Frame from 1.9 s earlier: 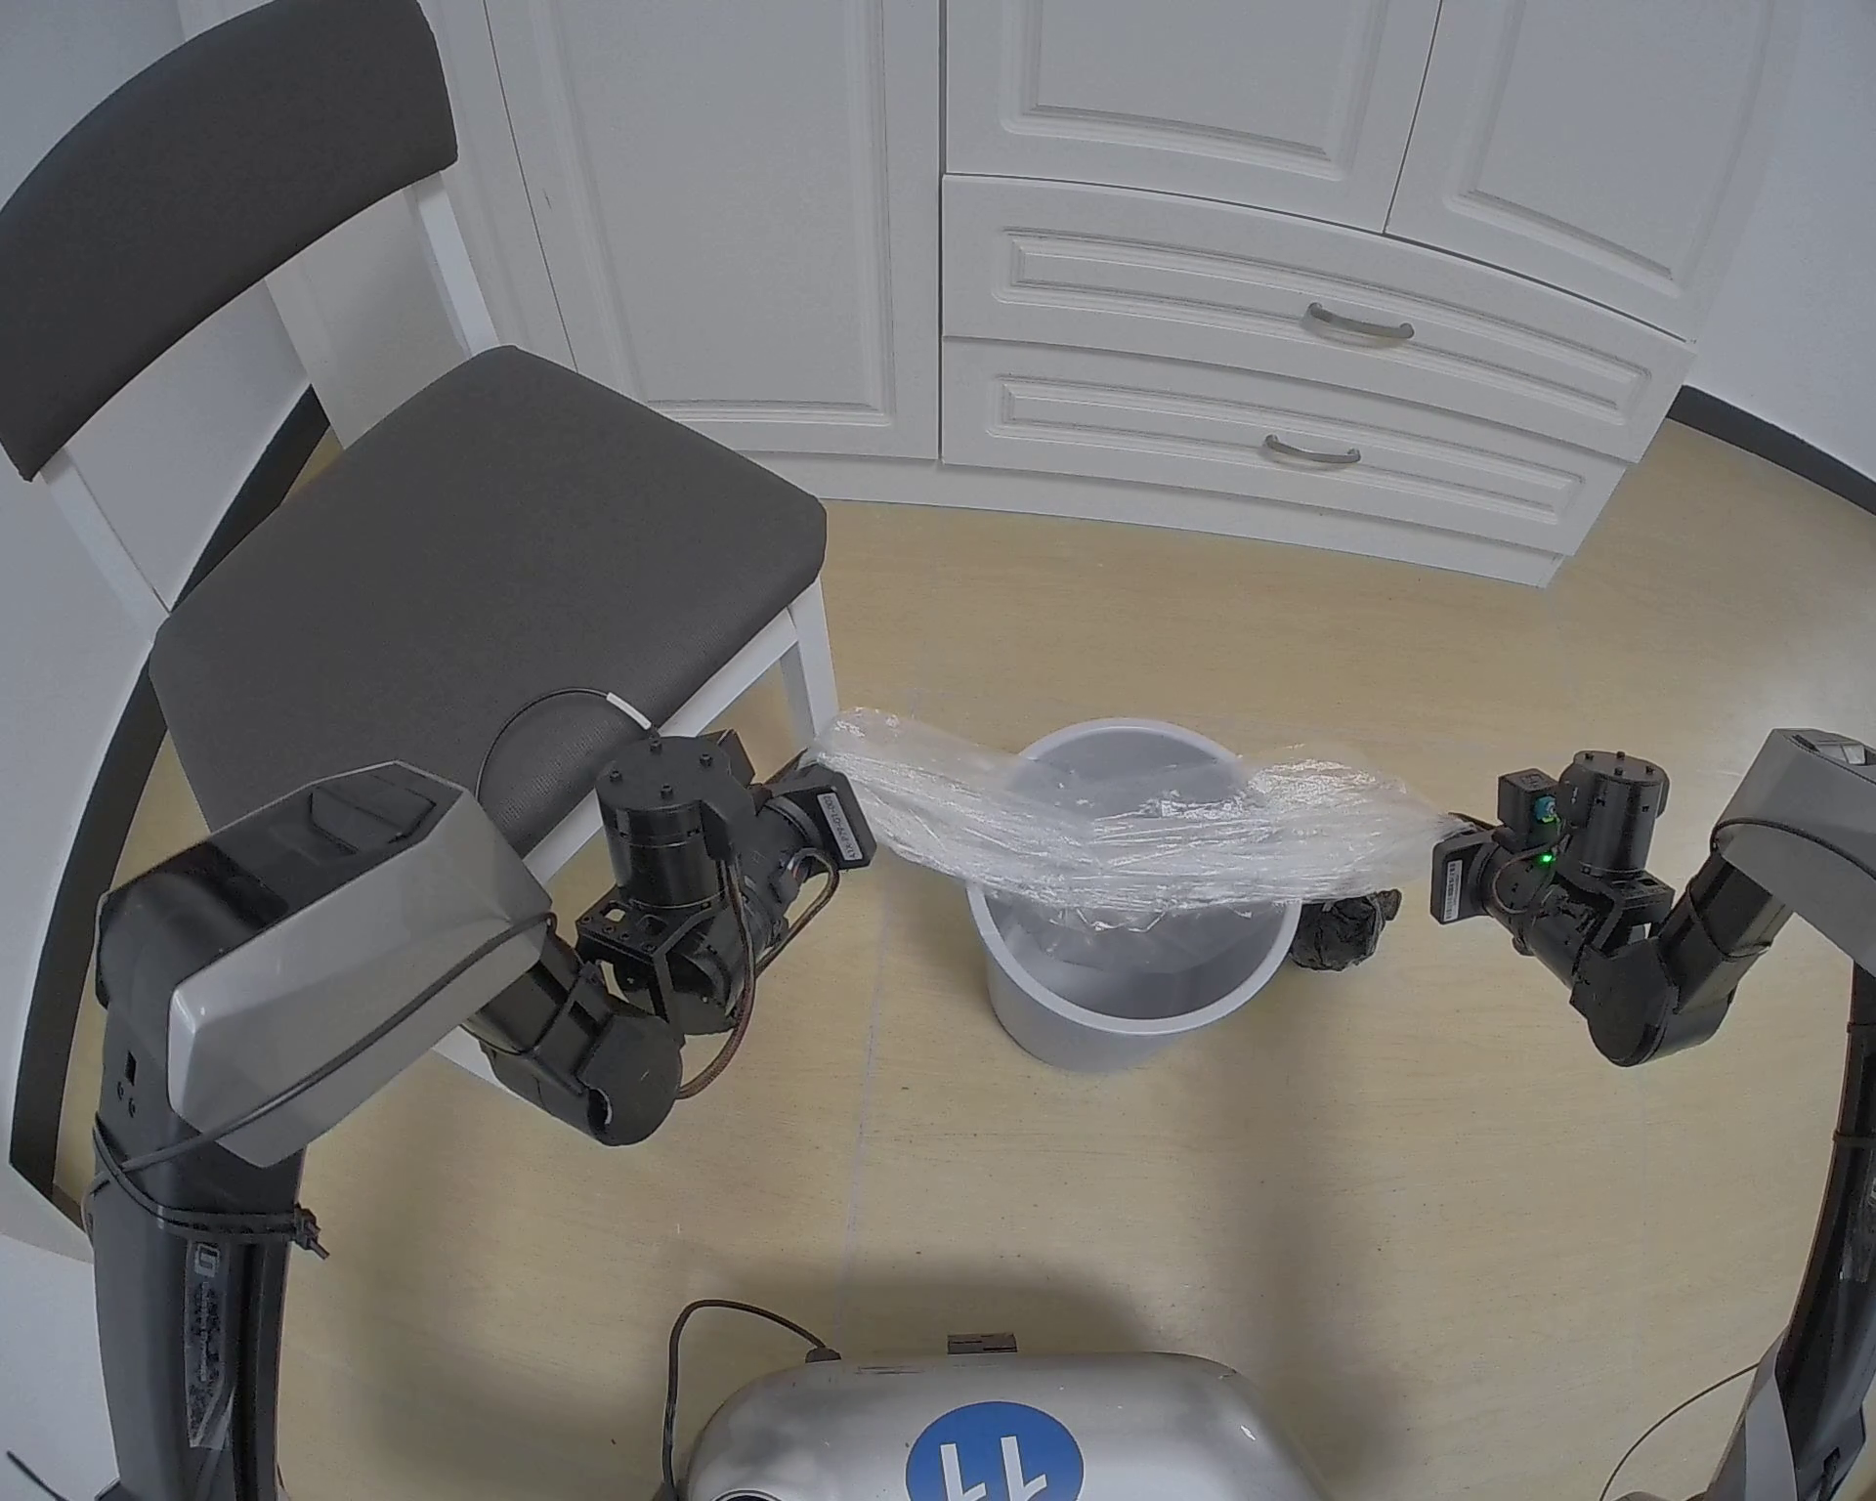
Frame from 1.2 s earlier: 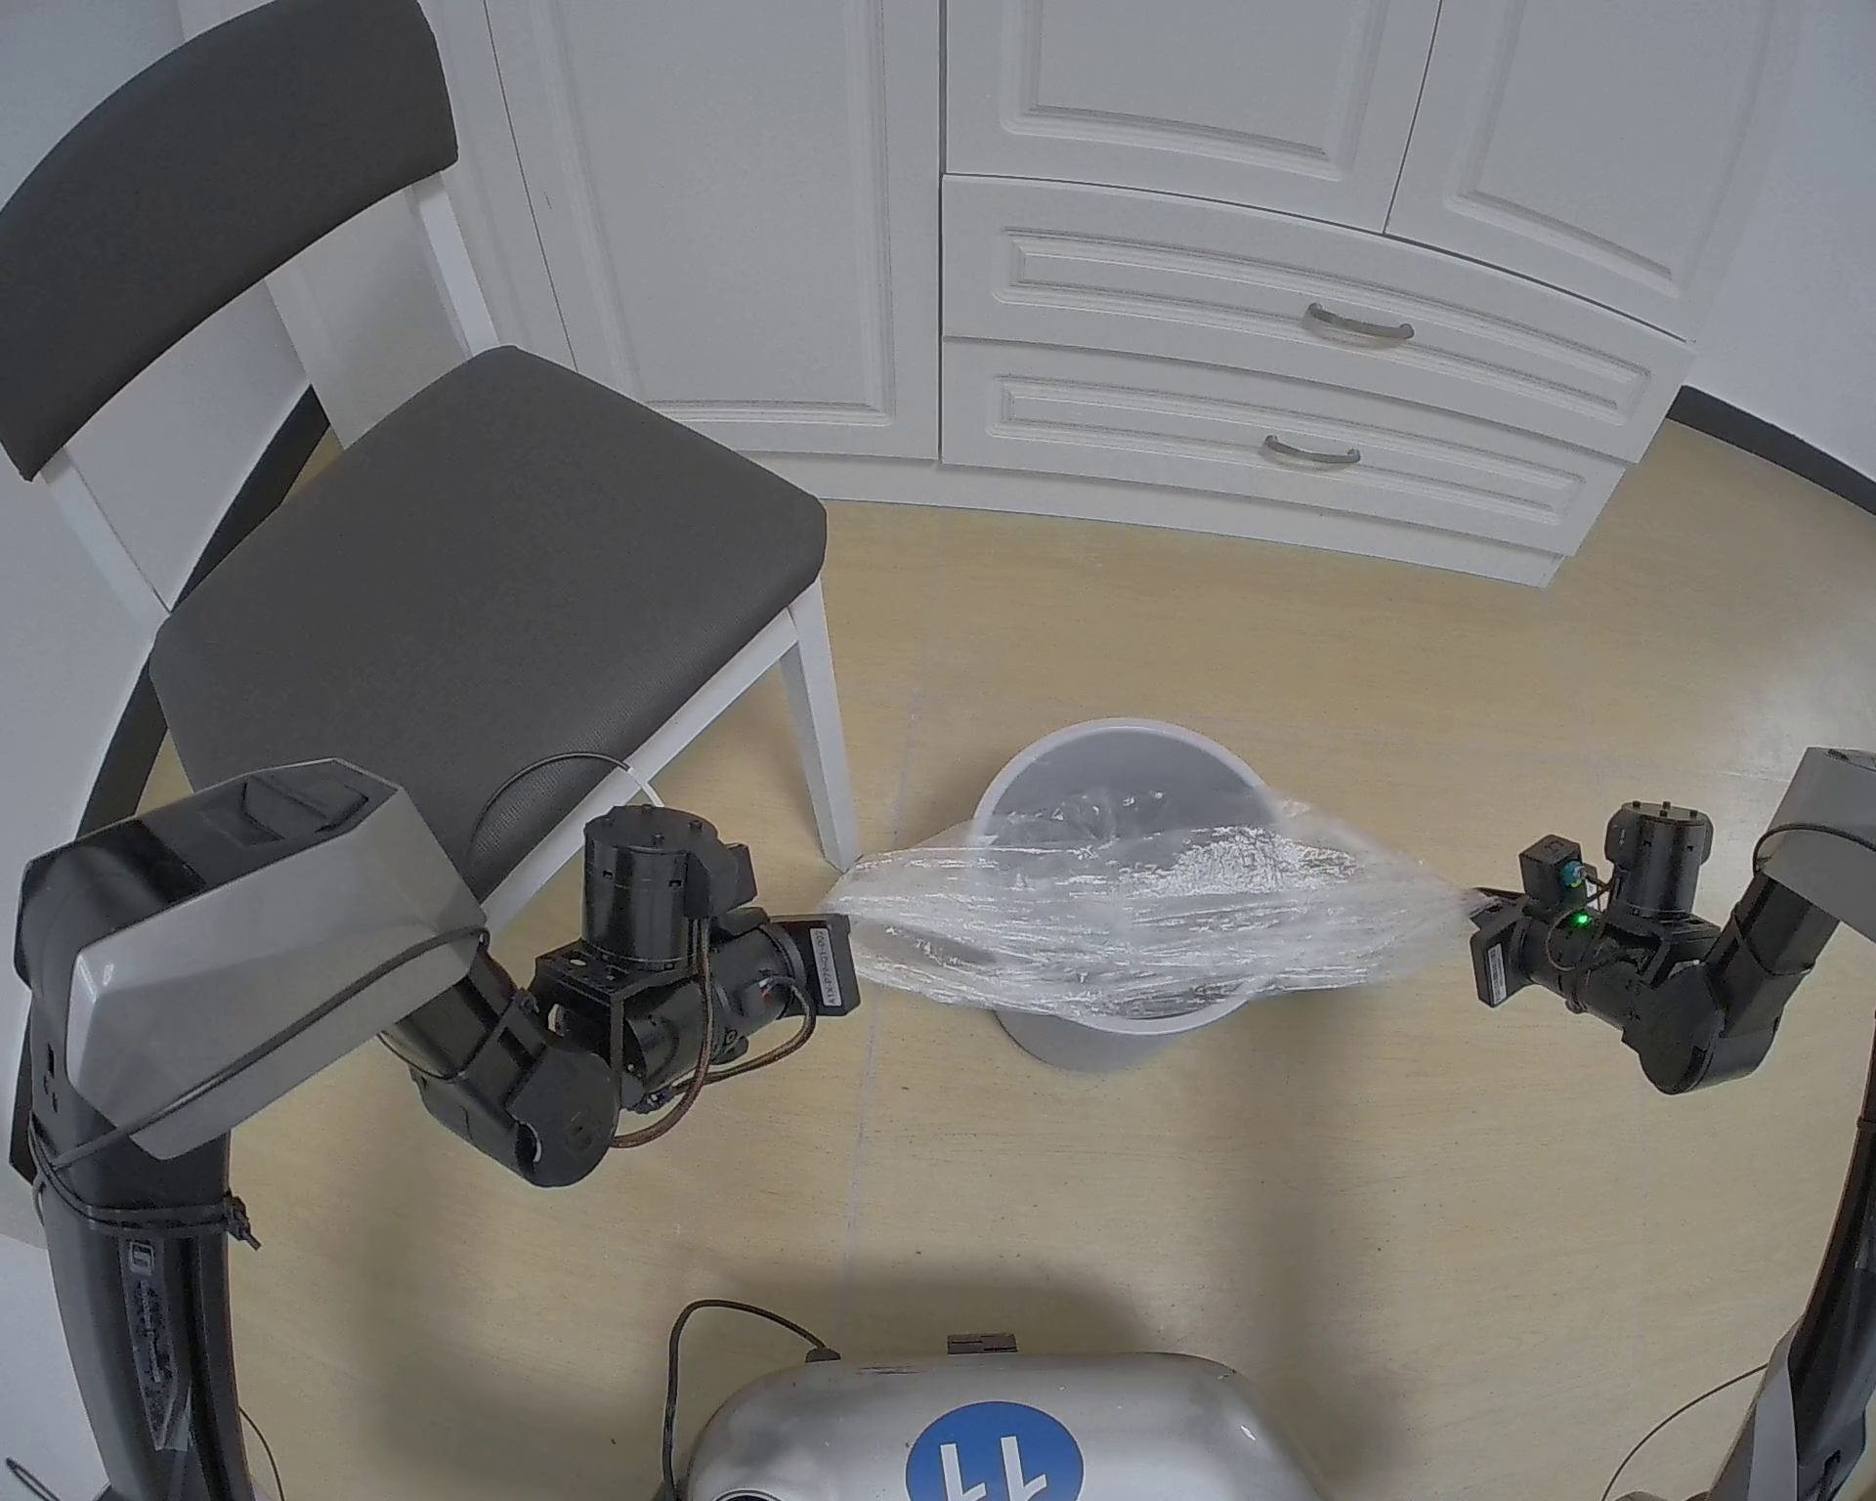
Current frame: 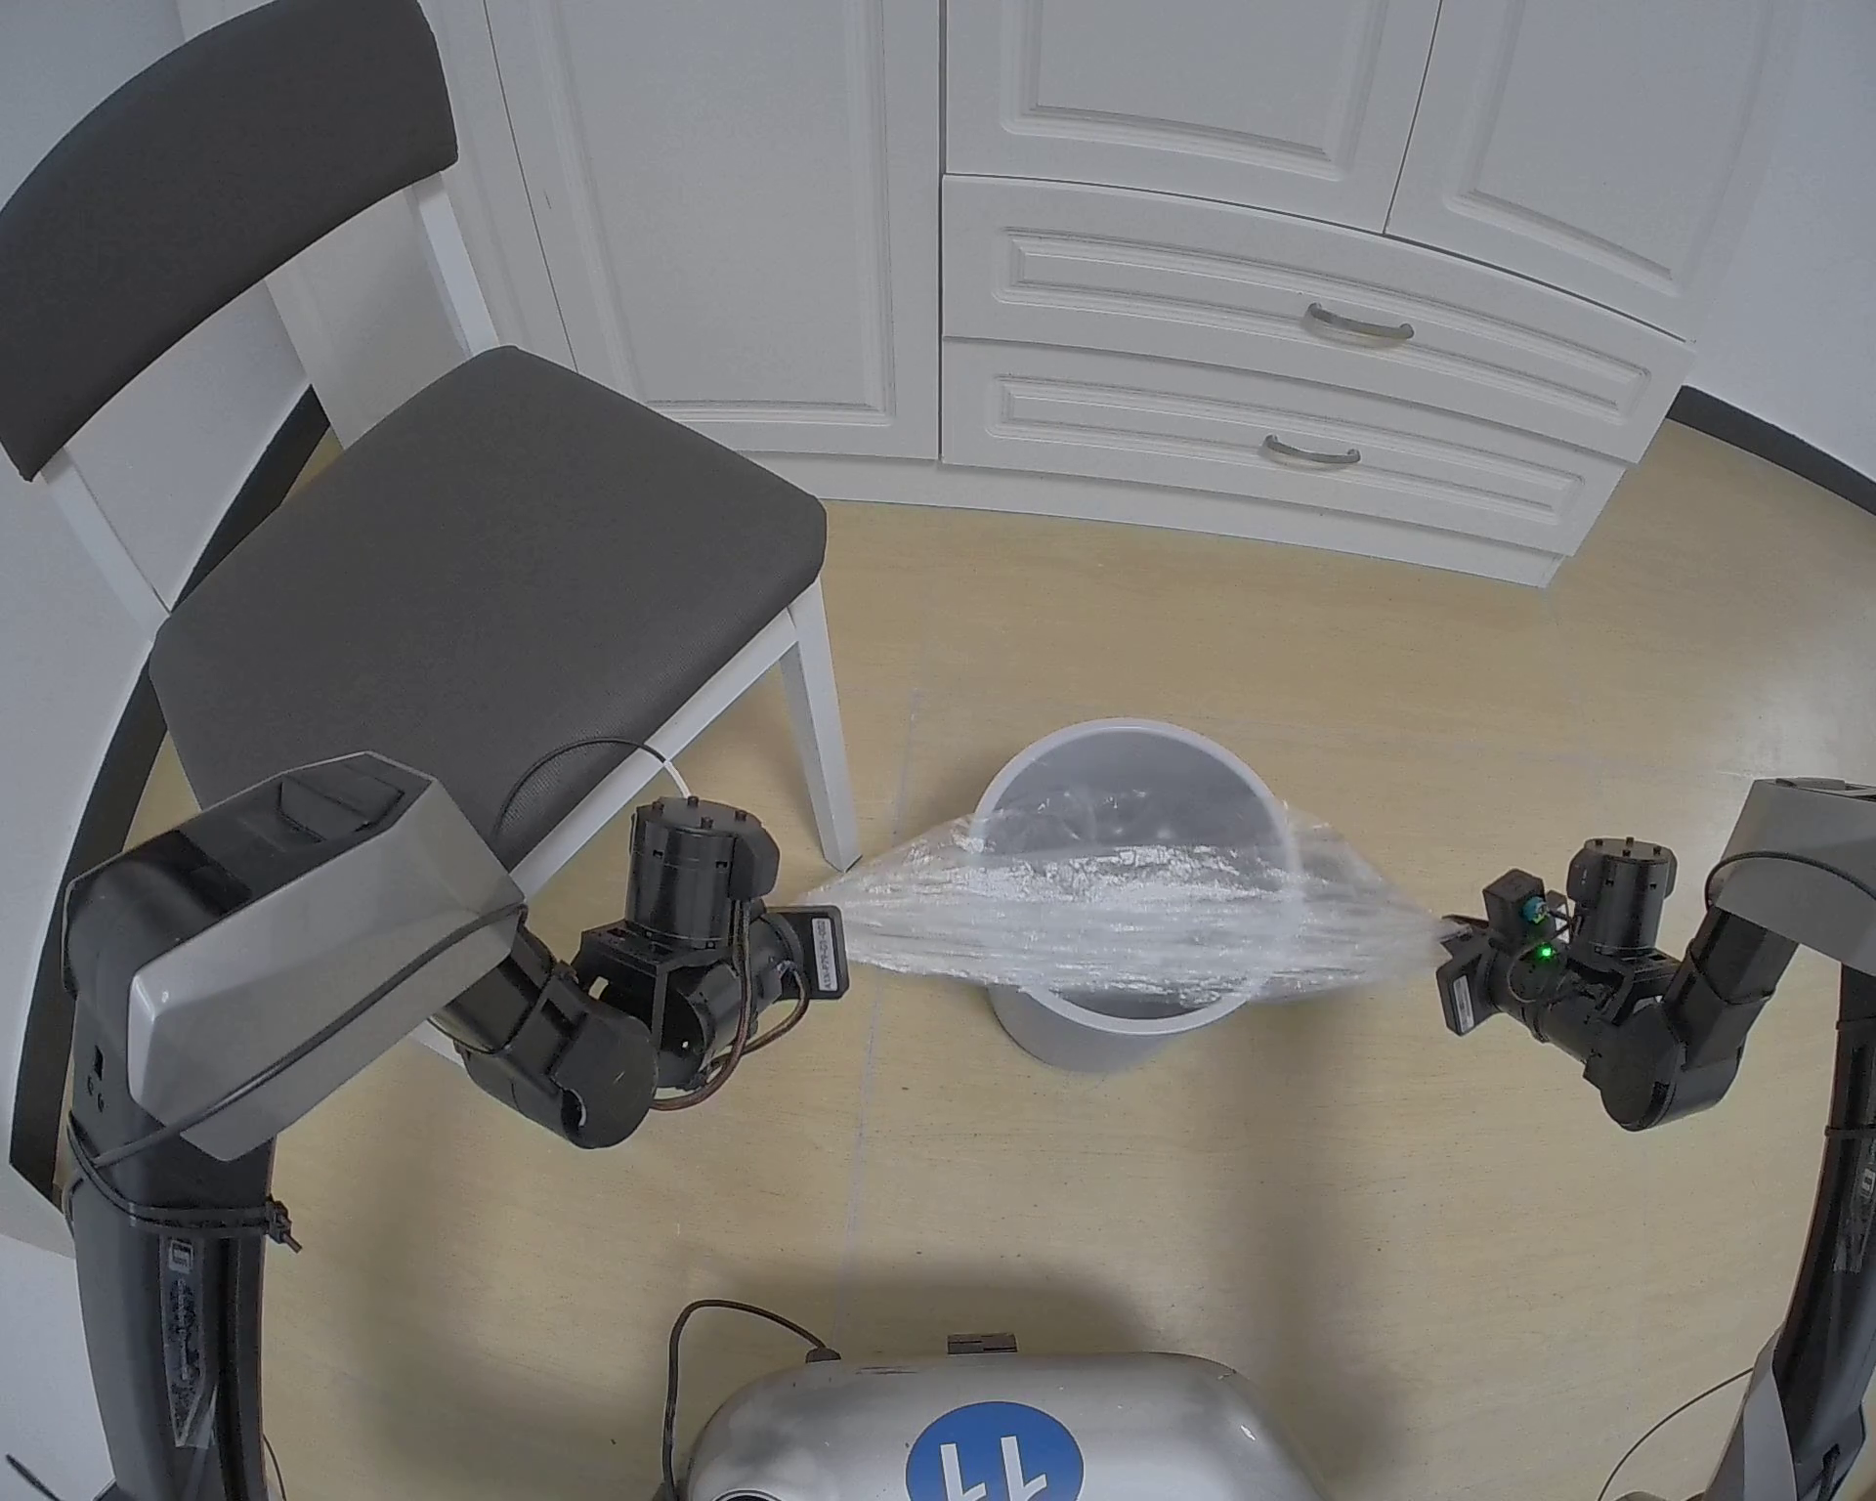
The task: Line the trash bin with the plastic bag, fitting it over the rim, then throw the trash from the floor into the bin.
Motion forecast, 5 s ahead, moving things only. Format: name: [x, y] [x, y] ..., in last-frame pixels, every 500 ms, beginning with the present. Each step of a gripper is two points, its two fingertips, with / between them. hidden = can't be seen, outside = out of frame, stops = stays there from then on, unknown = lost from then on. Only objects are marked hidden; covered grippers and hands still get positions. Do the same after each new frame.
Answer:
clear plastic bag: [1134, 900] [1135, 876] [1143, 921] [1149, 935] [1149, 917] [1149, 900] [1148, 896] [1144, 926] [1139, 910] [1130, 893] [1134, 912]
robot's left gripper: [789, 913]/[796, 913] [787, 901]/[795, 901] [770, 992]/[778, 994] [782, 1035]/[790, 1037] [800, 973]/[808, 975] [829, 912]/[837, 912] [838, 888]/[846, 887] [860, 917]/[868, 916] [842, 887]/[850, 886] [843, 871]/[850, 869] [881, 942]/[889, 941]
robot's right gripper: [1449, 923]/[1454, 920] [1465, 885]/[1470, 883] [1524, 927]/[1528, 922] [1508, 960]/[1512, 956] [1465, 936]/[1470, 932] [1448, 900]/[1453, 897] [1451, 905]/[1457, 901] [1447, 895]/[1452, 891] [1430, 888]/[1435, 885] [1415, 868]/[1421, 866] [1474, 917]/[1480, 913]

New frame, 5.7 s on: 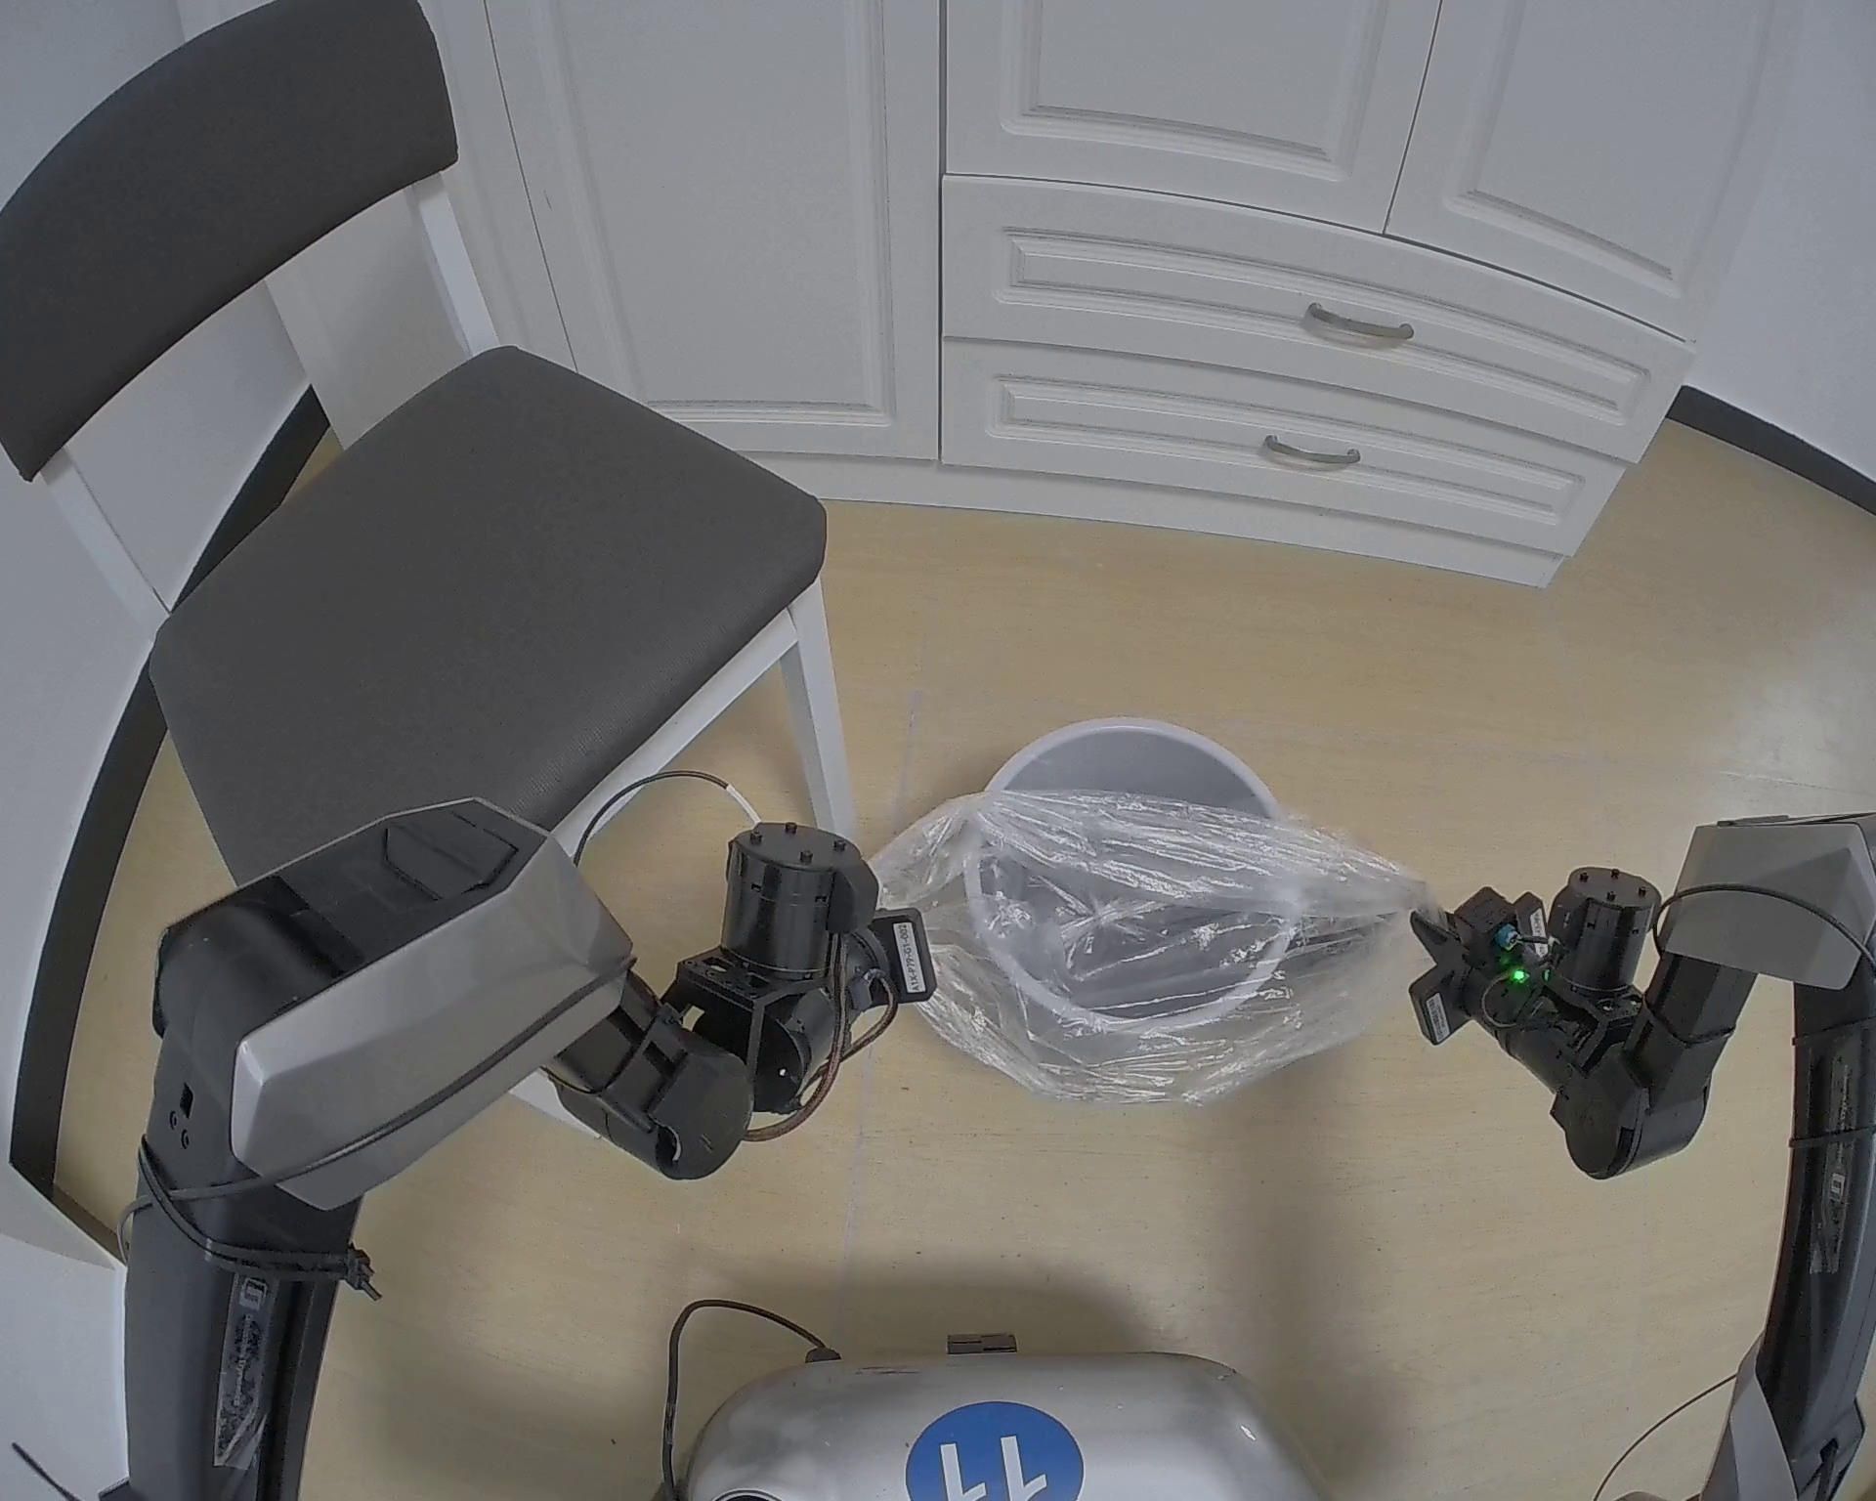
clear plastic bag: [1140, 938] [1136, 934] [1132, 930] [1131, 937] [1129, 948] [1127, 956] [1122, 960] [1116, 962] [1114, 962] [1112, 937] [1109, 896]
robot's left gripper: [871, 922]/[879, 921] [830, 909]/[838, 908] [836, 904]/[844, 904] [836, 910]/[844, 910] [833, 913]/[841, 912] [789, 933]/[899, 928] [747, 976]/[885, 1013] [690, 875]/[833, 915] stops
robot's right gripper: [1419, 920]/[1424, 916] [1361, 957]/[1381, 942] [1343, 1007]/[1417, 916] [1403, 949]/[1466, 882] [1344, 863]/[1459, 818] [1229, 834]/[1313, 693] [1128, 854]/[1188, 688] [1138, 918]/[1190, 767] [1122, 919]/[1166, 805] [1144, 752]/[1147, 745] [1106, 661]/[1111, 656]

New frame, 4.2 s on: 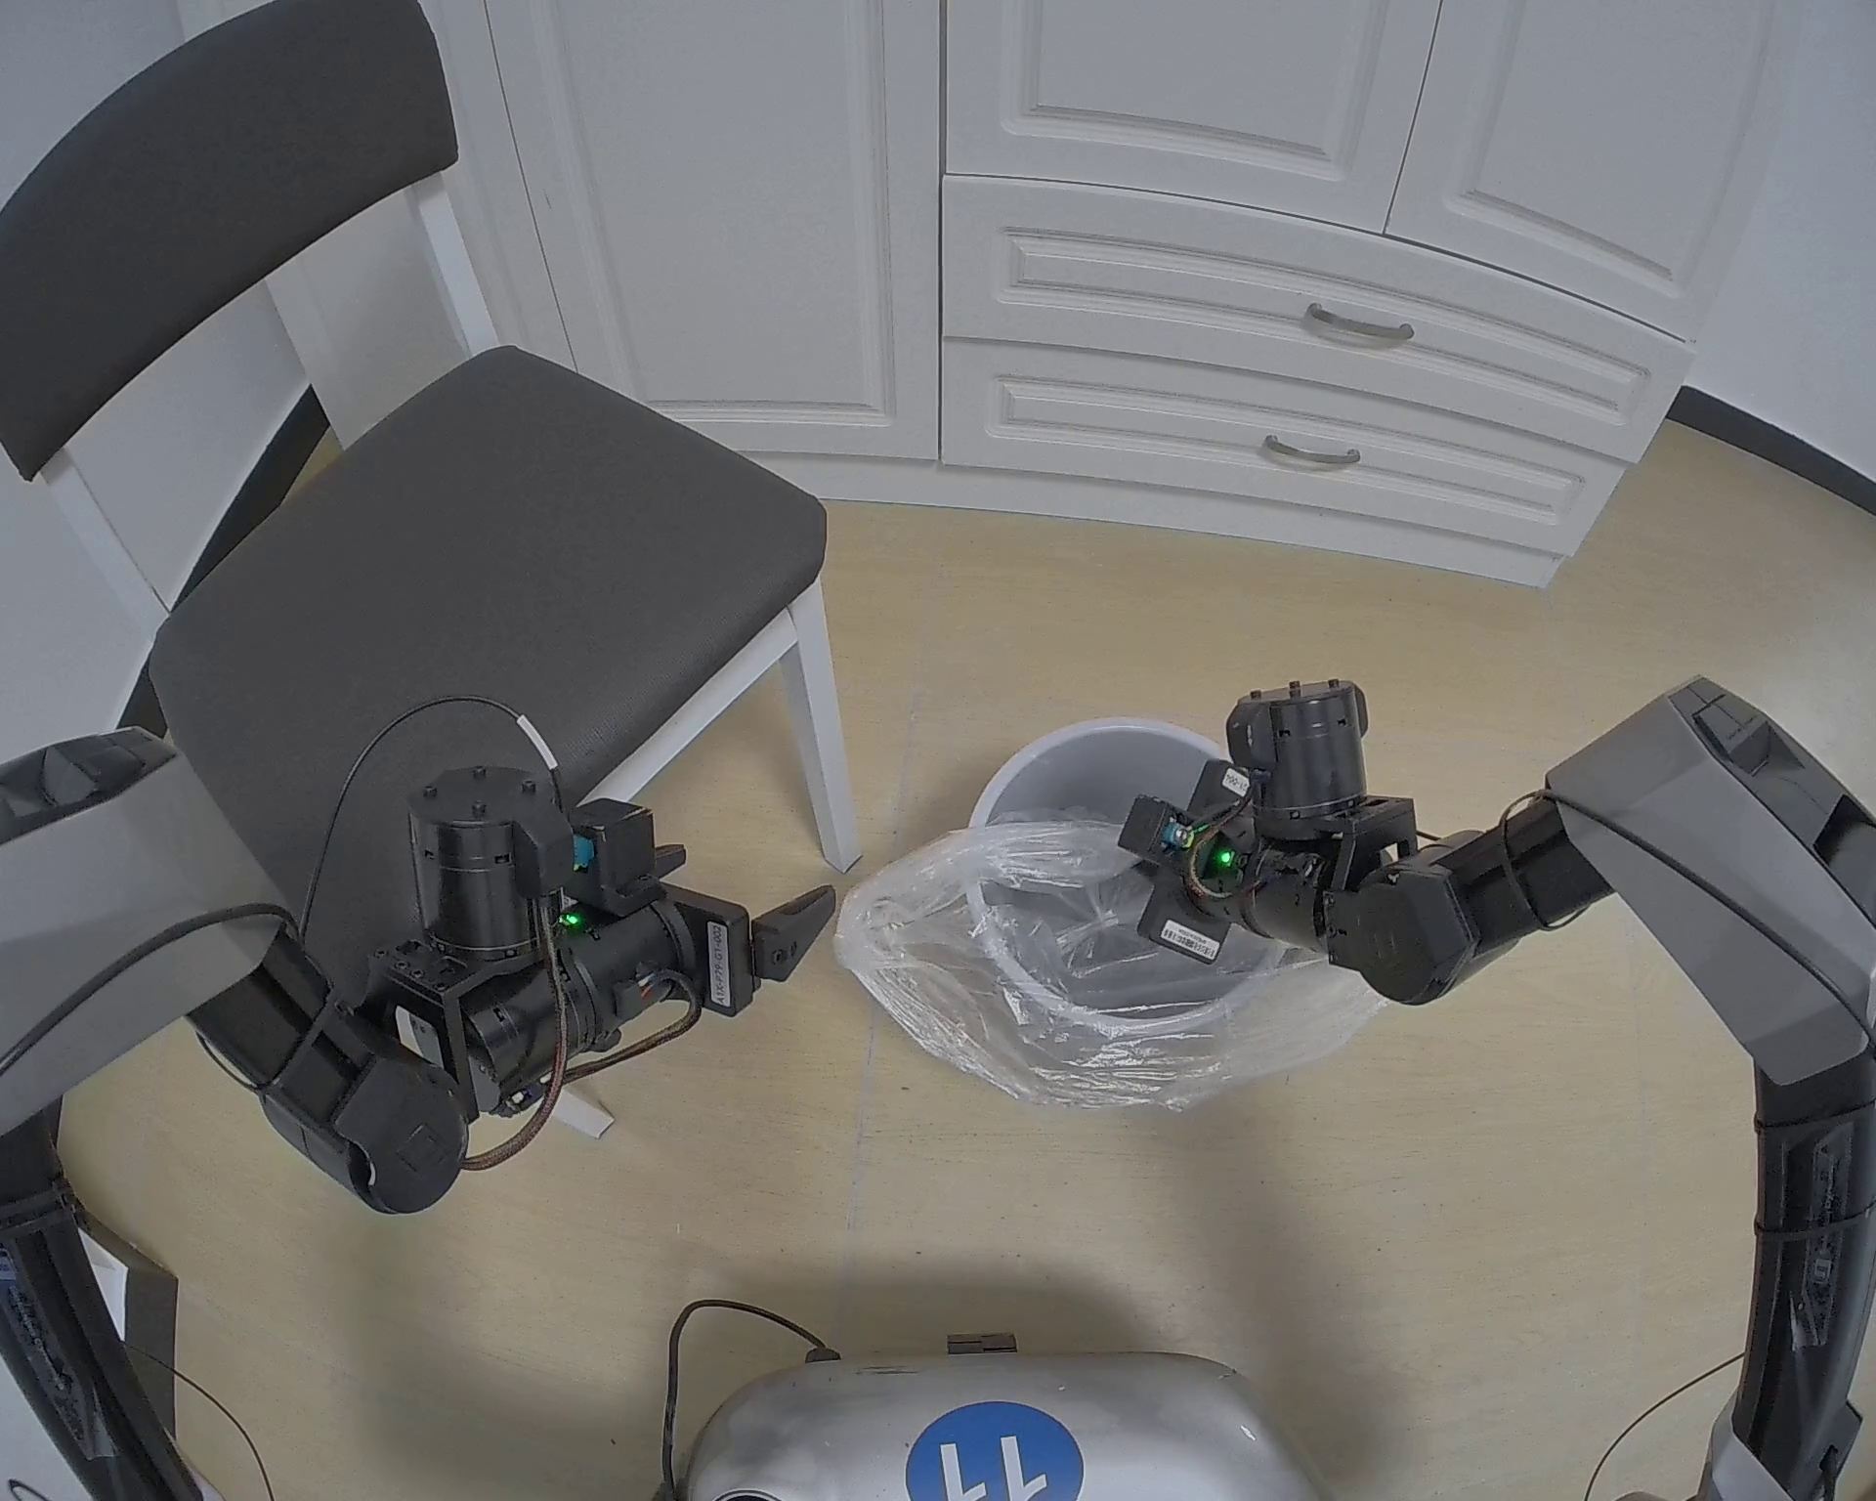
clear plastic bag: [1114, 962] [1111, 921] [1108, 880] [1104, 850] [1100, 862] stops
robot's left gripper: [681, 860]/[824, 898] [683, 866]/[825, 905] [684, 872]/[826, 910] [689, 859]/[832, 898] [707, 875]/[850, 917] [755, 893]/[901, 934] [746, 860]/[887, 849] [761, 854]/[896, 826] [800, 873]/[939, 850] [789, 850]/[915, 814] [791, 822]/[912, 783]
robot's right gripper: [1137, 850]/[1146, 830] [1129, 718]/[1132, 711] [1096, 641]/[1101, 636] [1069, 640]/[1133, 597] [1064, 740]/[1170, 653] [1147, 770]/[1275, 694] [1186, 820]/[1317, 830] [1196, 755]/[1313, 794] [1197, 713]/[1305, 765] [1210, 701]/[1313, 756] [1243, 705]/[1338, 762]

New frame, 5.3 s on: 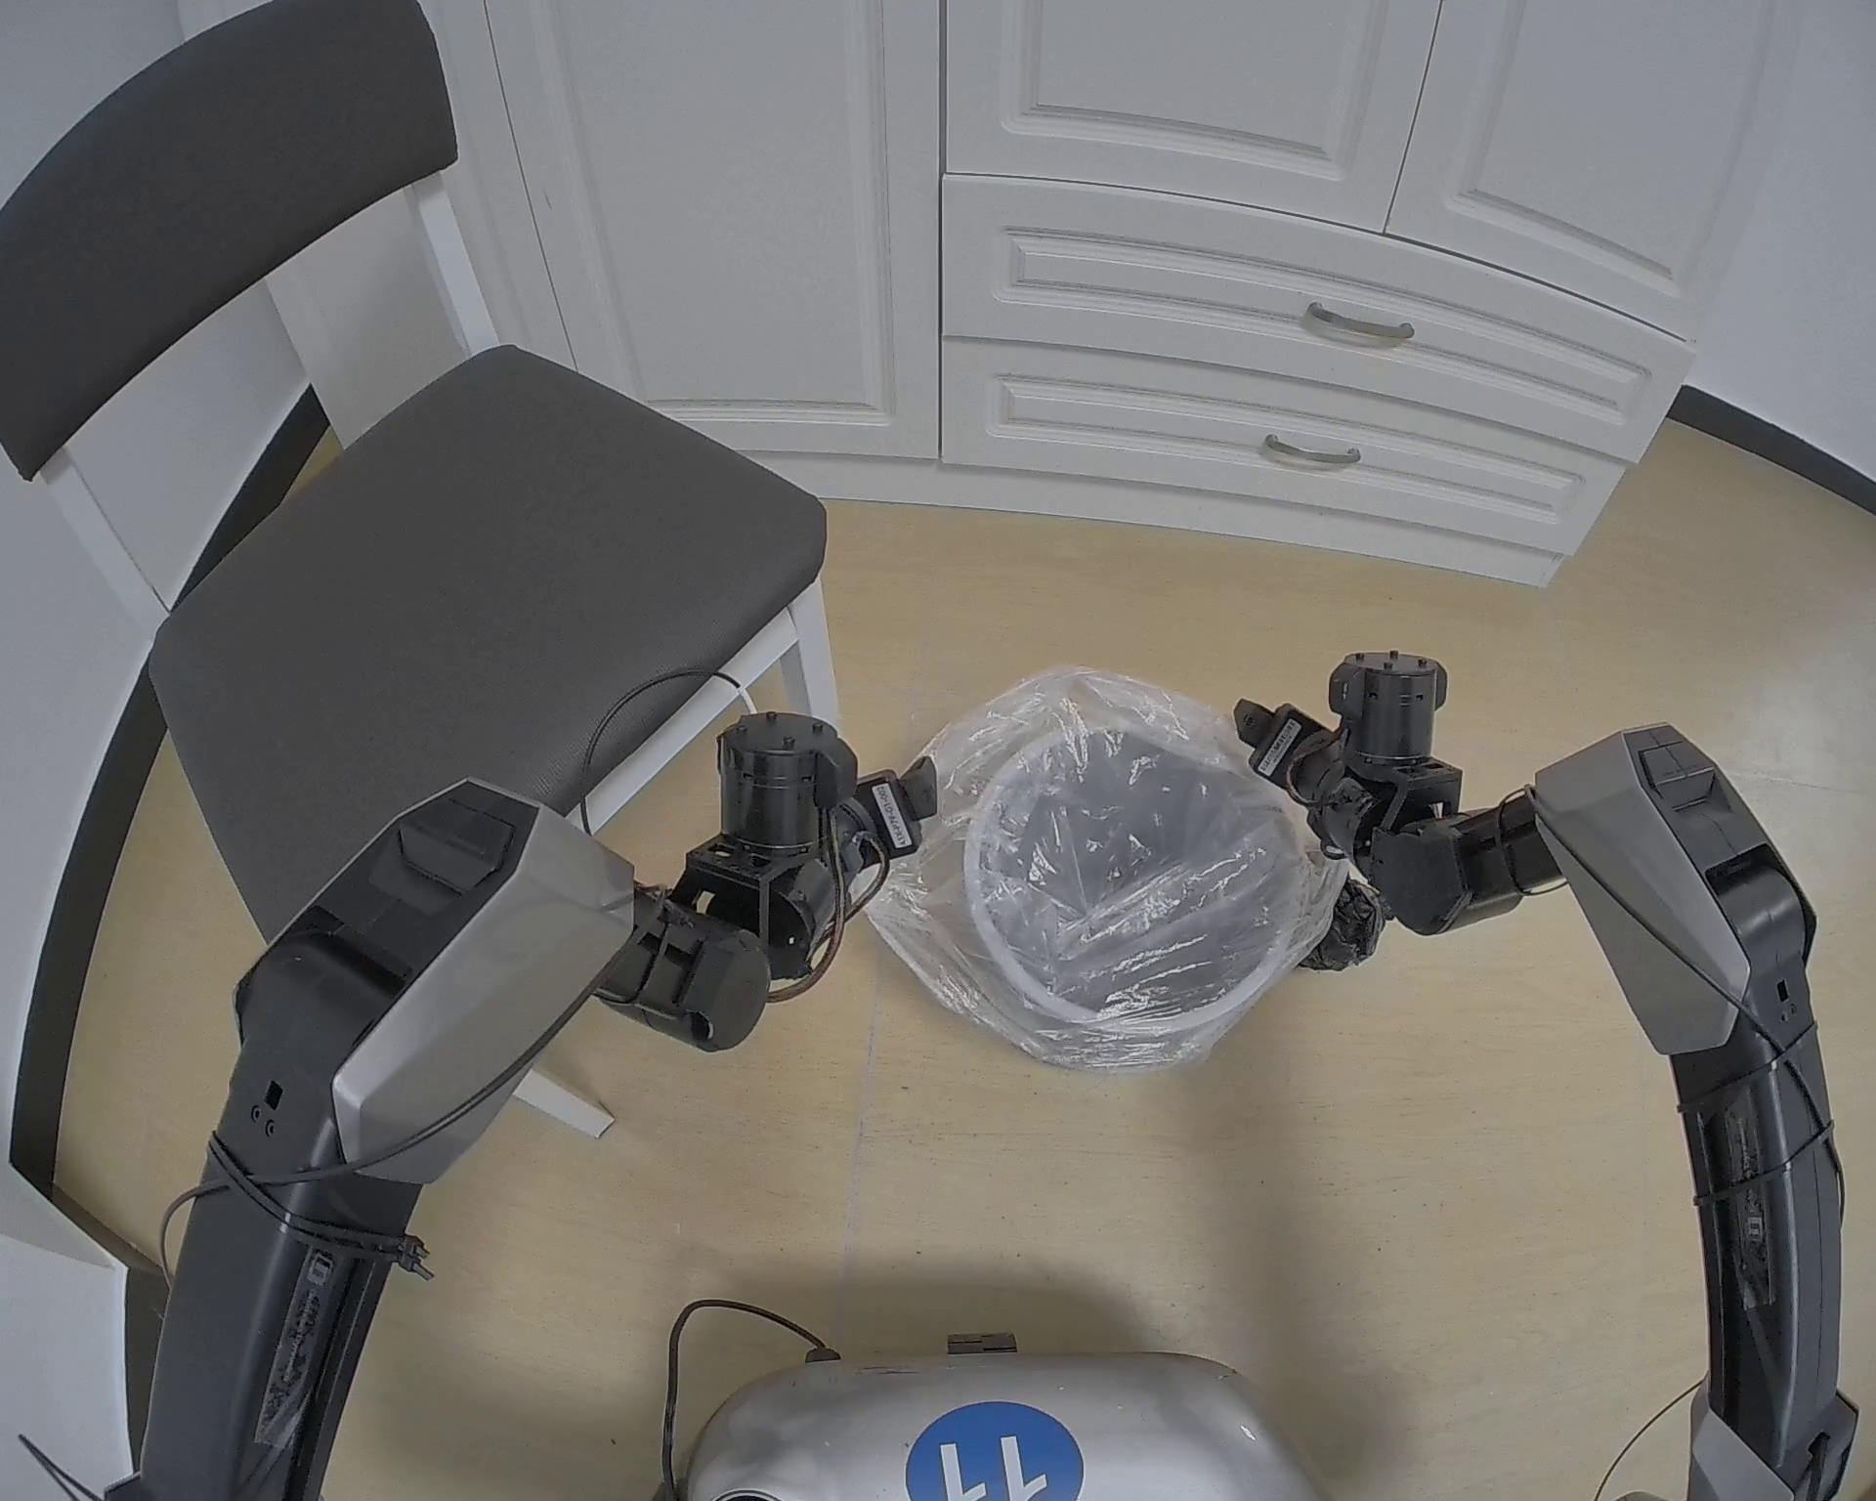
clear plastic bag: [1105, 868] [1108, 882] [1110, 897] [1108, 902] [1102, 901] [1089, 905] [1064, 919] [1044, 929] [1046, 935] stops
light grey trash bin: [1129, 891] [1126, 894] [1124, 896] [1121, 897] [1118, 897] [1106, 901] [1078, 912] [1055, 921] [1059, 925] [1066, 935] [1070, 941]
crumpled black trash: [1340, 912] [1326, 926] [1313, 941] [1293, 967] [1269, 1000] [1254, 1020] stops
robot's left gripper: [801, 808]/[921, 770] [806, 839]/[922, 805] [799, 876]/[915, 843] [758, 874]/[877, 839] [740, 835]/[867, 803] [810, 777]/[944, 786] [848, 715]/[980, 729] [866, 753]/[991, 775] [830, 753]/[953, 761] [816, 790]/[936, 794] [798, 789]/[916, 788]
robot's right gripper: [1247, 711]/[1340, 768] [1264, 751]/[1352, 805] [1256, 813]/[1347, 858] [1264, 838]/[1360, 875] [1283, 768]/[1384, 810] [1278, 791]/[1387, 816] [1224, 845]/[1336, 861] [1251, 798]/[1362, 820] stops

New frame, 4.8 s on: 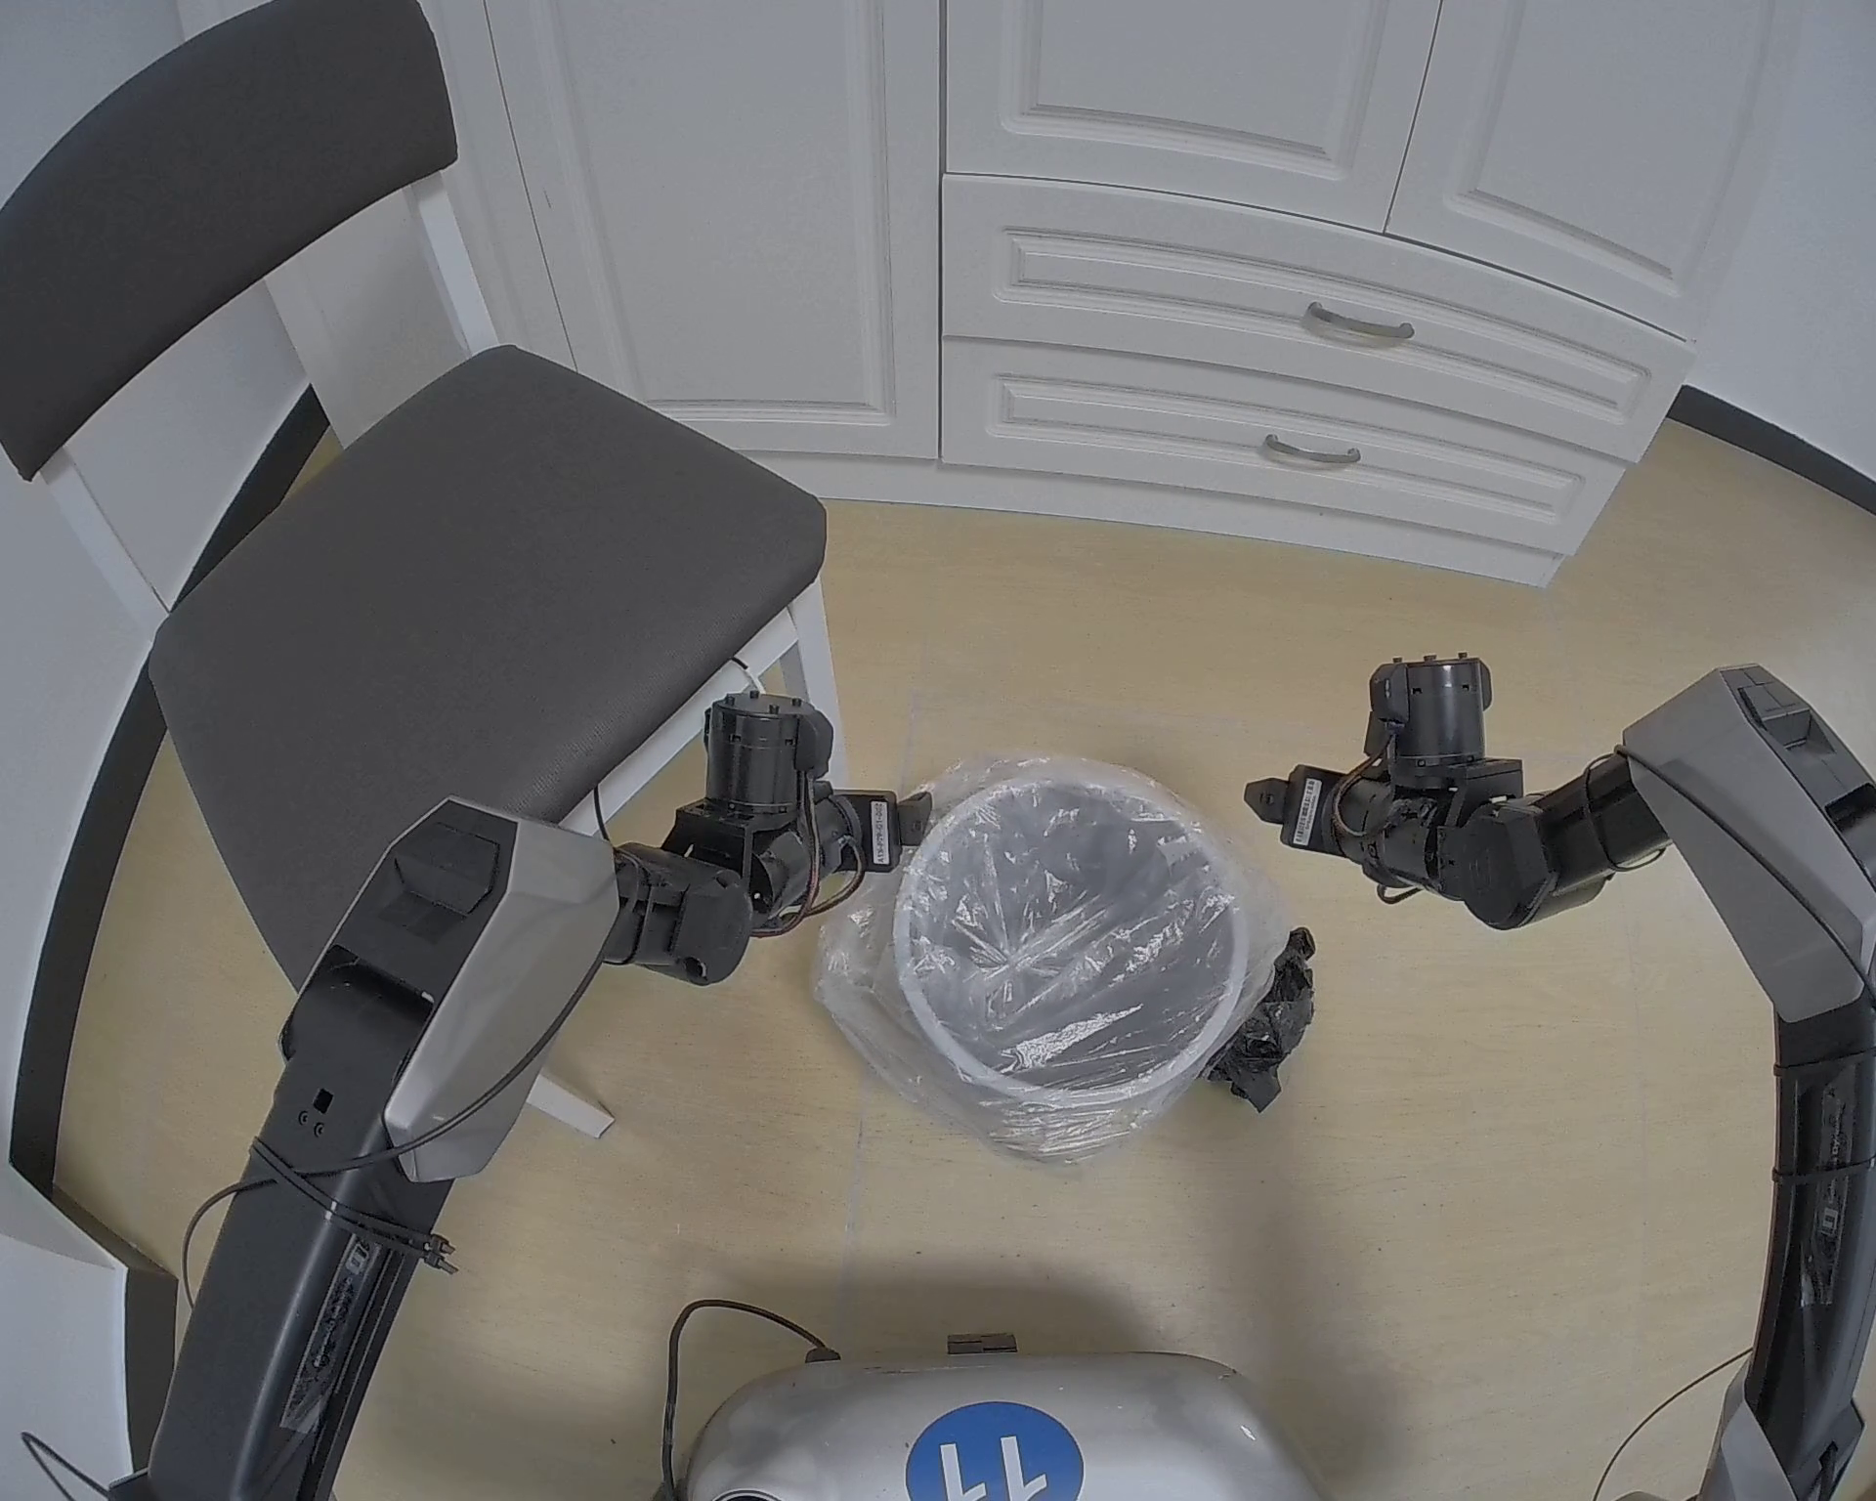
robot's left gripper: [803, 803]/[920, 806] [772, 741]/[898, 733] [773, 833]/[903, 836] [769, 882]/[894, 885] [767, 901]/[888, 900] [715, 909]/[847, 908] [725, 982]/[857, 995] [757, 1036]/[887, 1066] [804, 1072]/[929, 1107] [811, 1033]/[932, 1064] [775, 1054]/[900, 1093]
robot's right gripper: [1256, 795]/[1368, 816] [1272, 805]/[1385, 819] [1288, 834]/[1402, 836] [1290, 839]/[1404, 840] [1288, 868]/[1401, 861] [1311, 923]/[1421, 894] [1261, 926]/[1372, 905] [1244, 783]/[1349, 814] [1272, 778]/[1382, 802] [1223, 873]/[1355, 854] [1172, 862]/[1305, 785]

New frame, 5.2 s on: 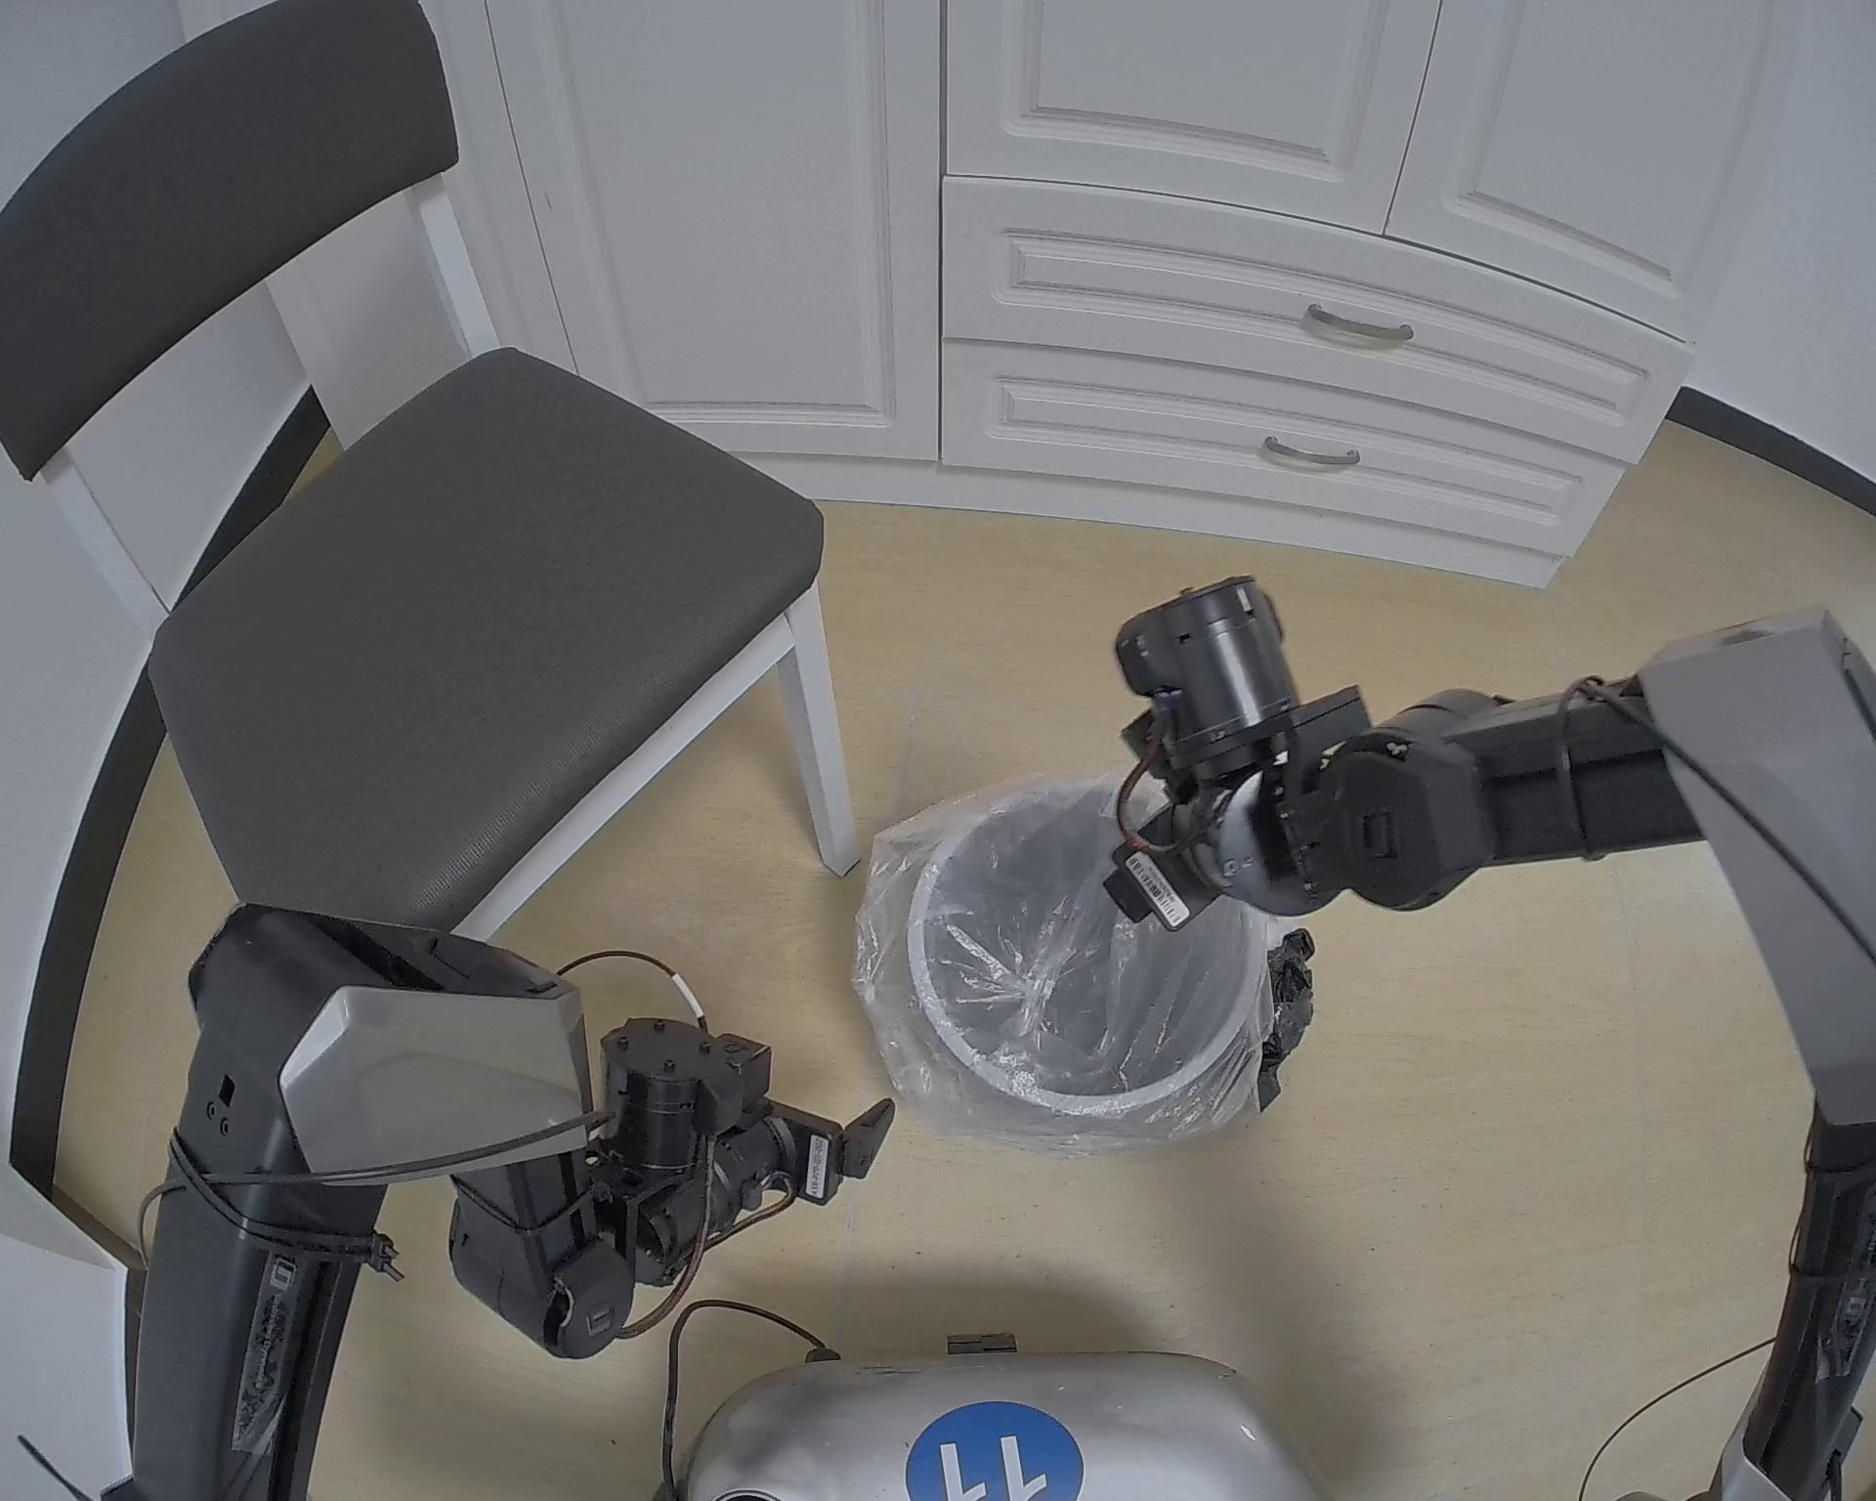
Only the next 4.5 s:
robot's left gripper: [754, 1065]/[883, 1108] [723, 1083]/[853, 1130] [721, 1084]/[850, 1131] [721, 1083]/[851, 1128] [720, 1083]/[849, 1128] [721, 1085]/[850, 1131] [721, 1090]/[849, 1135] [721, 1094]/[850, 1139] [717, 1082]/[846, 1125] [663, 1063]/[798, 1103]
robot's right gripper: [1132, 871]/[1254, 766] [1091, 977]/[1183, 852] [1082, 967]/[1169, 848] [1116, 959]/[1201, 845] [1234, 930]/[1317, 808] [1291, 924]/[1377, 801] [1287, 972]/[1383, 866] [1273, 997]/[1370, 896] [1287, 1012]/[1406, 913] [1298, 954]/[1436, 900]

